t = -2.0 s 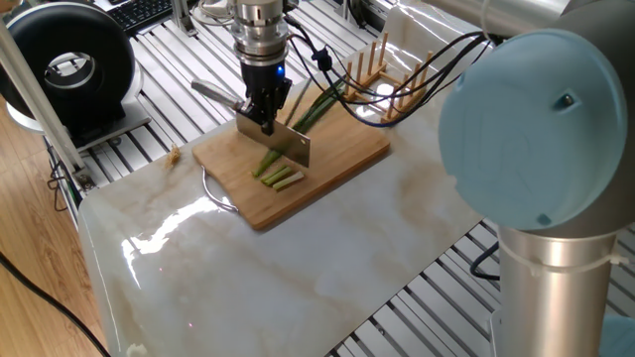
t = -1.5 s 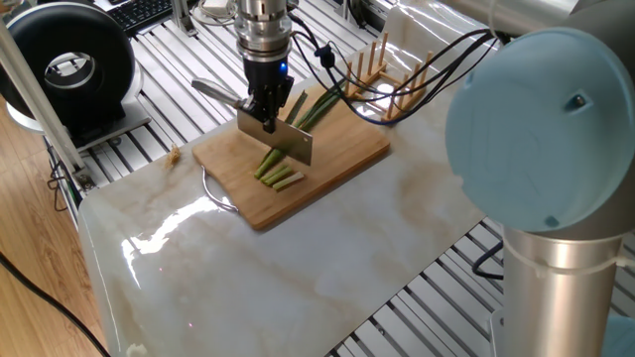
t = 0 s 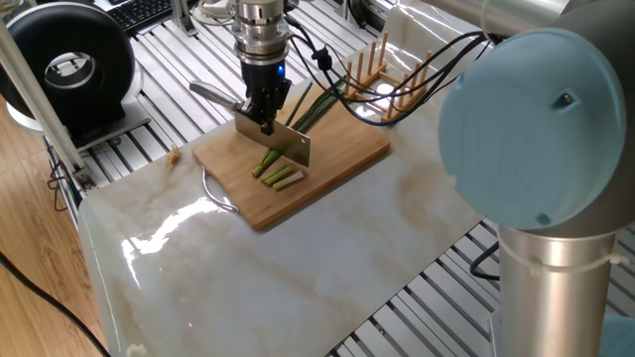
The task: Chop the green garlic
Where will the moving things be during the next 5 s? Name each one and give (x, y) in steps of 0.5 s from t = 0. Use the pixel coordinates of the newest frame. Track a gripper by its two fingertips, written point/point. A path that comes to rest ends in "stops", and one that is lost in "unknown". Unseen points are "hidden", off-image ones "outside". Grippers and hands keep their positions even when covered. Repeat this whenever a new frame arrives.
gripper: (270, 131)/(270, 130) (261, 131)/(261, 131) (257, 127)/(258, 127) (255, 127)/(255, 127) (259, 128)/(260, 127) (264, 130)/(265, 129) (267, 132)/(268, 132) (269, 132)/(270, 131) (267, 133)/(268, 132) stops

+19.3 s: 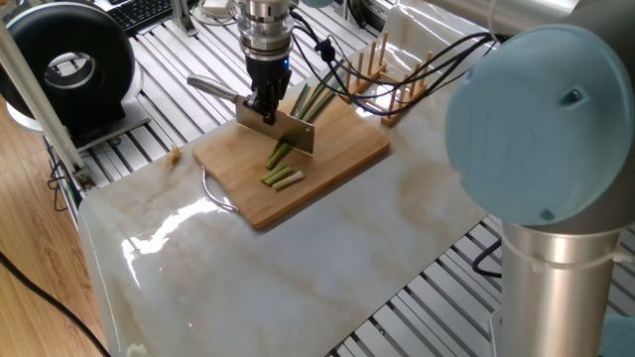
steel cleaver: (259, 119) (254, 116) (248, 113) (244, 112) (246, 114) stops
gripper: (267, 123)/(267, 123) (257, 117)/(257, 116) (251, 117)/(252, 117) (254, 115)/(254, 115) (257, 116)/(257, 116) stops

